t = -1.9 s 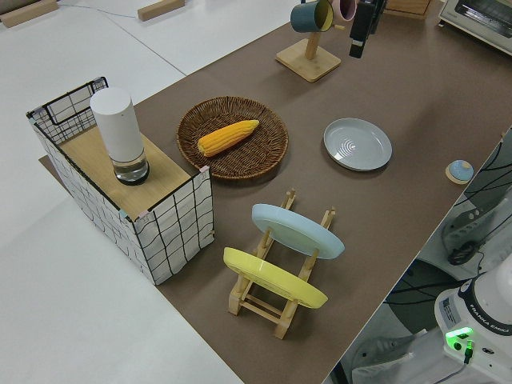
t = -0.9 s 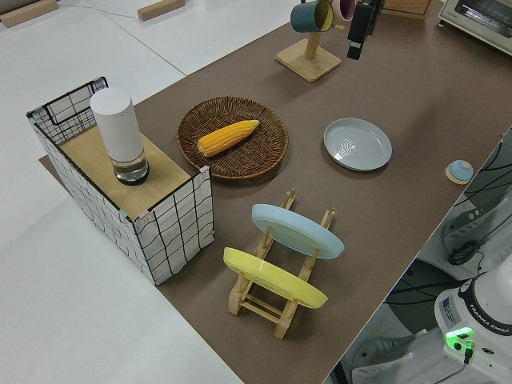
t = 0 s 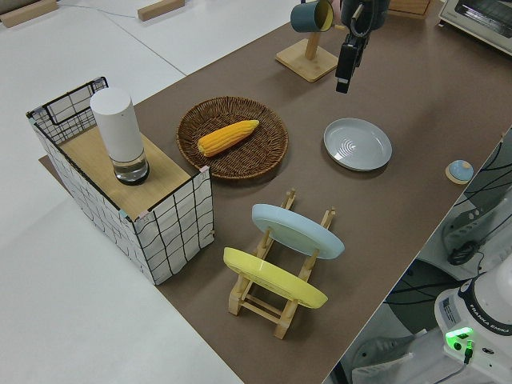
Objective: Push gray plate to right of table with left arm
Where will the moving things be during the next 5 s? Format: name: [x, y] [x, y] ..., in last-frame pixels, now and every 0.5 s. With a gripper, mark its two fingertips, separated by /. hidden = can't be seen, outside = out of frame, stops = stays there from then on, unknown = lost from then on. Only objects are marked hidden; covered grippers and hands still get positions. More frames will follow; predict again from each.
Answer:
gray plate: [358, 145] [358, 145] [358, 145] [358, 145] [358, 145] [358, 145] [358, 145] [361, 140] [365, 135] [371, 129] [383, 121]
black robot gripper: [342, 91]/[357, 66] [338, 122]/[353, 97] [334, 154]/[350, 127] [336, 161]/[351, 135] [338, 168]/[353, 142] [340, 174]/[354, 150] [342, 173]/[352, 155] [348, 166]/[356, 153] [355, 159]/[360, 152] [364, 151]/[367, 148] [377, 143]/[379, 139]

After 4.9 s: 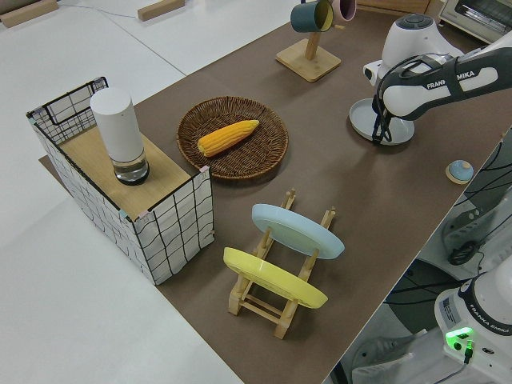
gray plate: [382, 122] [389, 117] [396, 112] [402, 107] [408, 101] [413, 97] [416, 94] [420, 91] stops
black robot gripper: [376, 143]/[378, 140] [384, 138]/[386, 135] [391, 133]/[394, 130] [398, 127]/[401, 124] [405, 122]/[408, 119] [411, 118]/[413, 115] [414, 115]/[417, 111] [418, 112]/[421, 108] [416, 110]/[422, 102] [410, 108]/[421, 94] [401, 107]/[415, 87]

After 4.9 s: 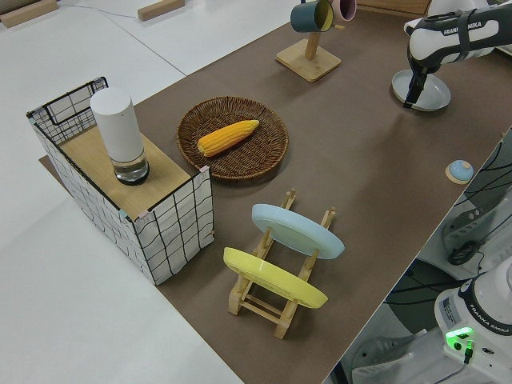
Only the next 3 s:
black robot gripper: [406, 107]/[420, 88] [386, 105]/[400, 84] [366, 104]/[380, 81] [350, 96]/[366, 72] [346, 78]/[363, 52] [340, 63]/[359, 37] [333, 57]/[352, 30]

